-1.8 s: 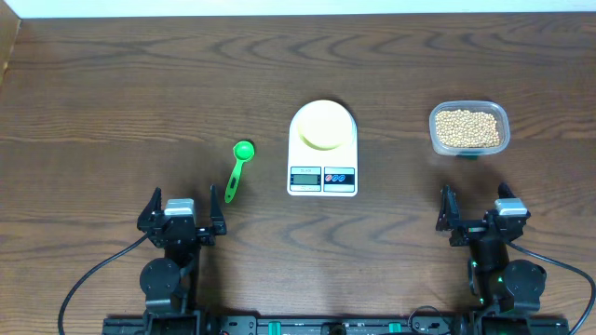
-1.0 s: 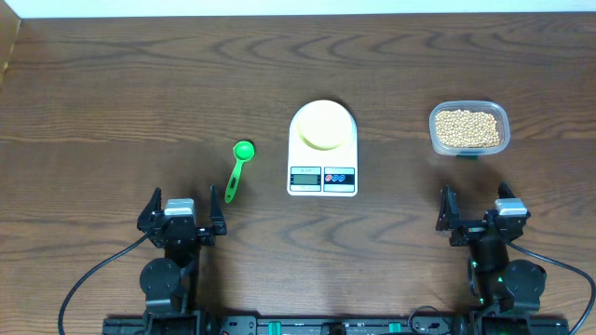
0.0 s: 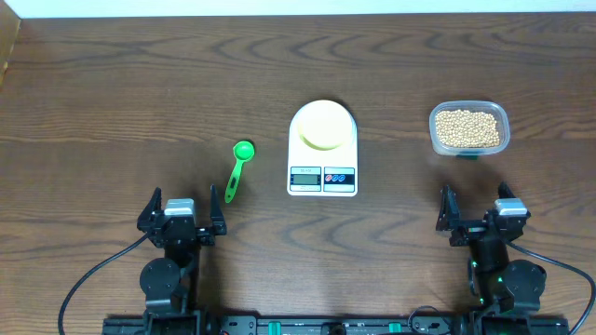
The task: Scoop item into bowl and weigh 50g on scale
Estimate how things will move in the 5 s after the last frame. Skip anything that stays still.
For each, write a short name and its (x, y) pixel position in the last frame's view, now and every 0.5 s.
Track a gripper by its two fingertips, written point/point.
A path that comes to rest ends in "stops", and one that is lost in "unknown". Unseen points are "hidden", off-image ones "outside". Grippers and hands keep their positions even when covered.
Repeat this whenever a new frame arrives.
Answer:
robot's left gripper: (161, 189)/(211, 188) (161, 189)/(212, 188) (161, 189)/(211, 188) (161, 189)/(211, 188) (161, 189)/(211, 188) (161, 189)/(211, 188) (161, 189)/(211, 188) (161, 189)/(211, 188) (161, 186)/(212, 186) (151, 178)/(204, 176) (157, 151)/(210, 153)

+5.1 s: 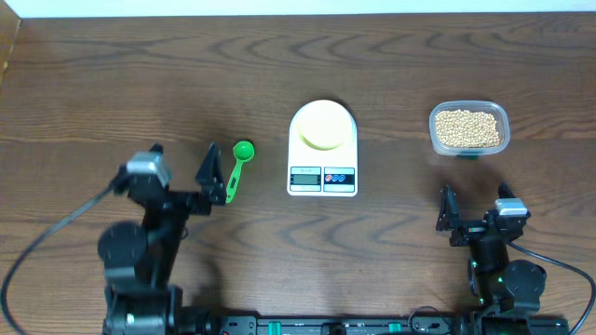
robot's left gripper: (163, 142)/(215, 145) (193, 144)/(235, 141) (205, 162)/(243, 155) (223, 162)/(228, 162) (225, 180)/(235, 180) (214, 161)/(232, 161) (228, 173)/(250, 176) (228, 165)/(250, 169) (225, 162)/(254, 165) (226, 160)/(255, 163) (234, 161)/(249, 163)

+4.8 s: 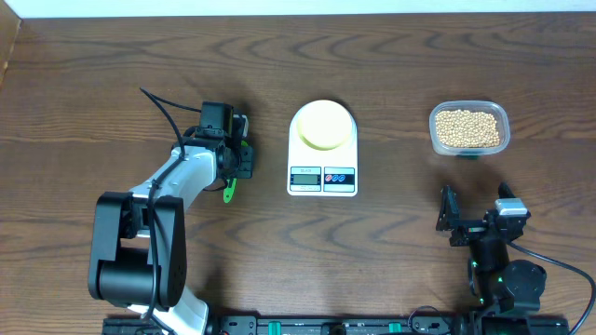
green plastic scoop: (236, 167) (236, 167) (237, 167) (239, 167) (237, 167) (230, 167) (227, 168) (229, 167) (232, 162) (230, 147) (228, 133)
robot's left gripper: (233, 161)/(249, 163) (235, 161)/(248, 163) (233, 161)/(250, 163) (237, 162)/(246, 162) (238, 161)/(241, 161) (227, 161)/(242, 160) (221, 161)/(247, 160) (228, 161)/(239, 160) (230, 150)/(234, 149) (217, 123)/(220, 121) (224, 127)/(226, 123)

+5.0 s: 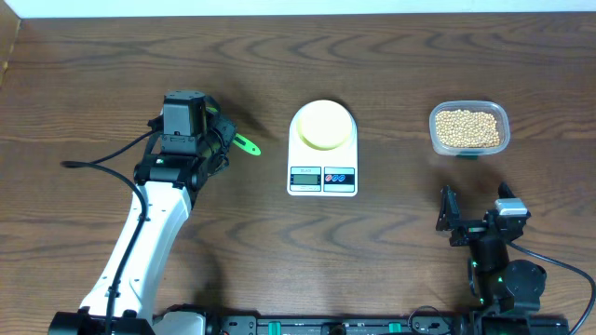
green plastic scoop: (228, 133) (229, 133) (230, 132) (236, 127) (243, 120) (249, 116) (256, 117) (262, 117) (269, 116) stops
robot's left gripper: (224, 127)/(226, 123) (224, 129)/(226, 126) (225, 128)/(226, 125) (232, 121)/(233, 118) (239, 114)/(240, 111) (248, 112)/(248, 108) (255, 113)/(255, 110) (267, 116)/(267, 112) (272, 110)/(272, 106) (270, 114)/(270, 110) (270, 114)/(270, 110)
robot's right gripper: (446, 187)/(498, 185) (457, 180)/(511, 181) (449, 180)/(502, 174) (447, 133)/(501, 119) (429, 95)/(473, 88) (427, 97)/(448, 96) (357, 109)/(384, 102) (311, 122)/(338, 115) (297, 98)/(329, 91) (268, 120)/(295, 111) (273, 118)/(288, 114)

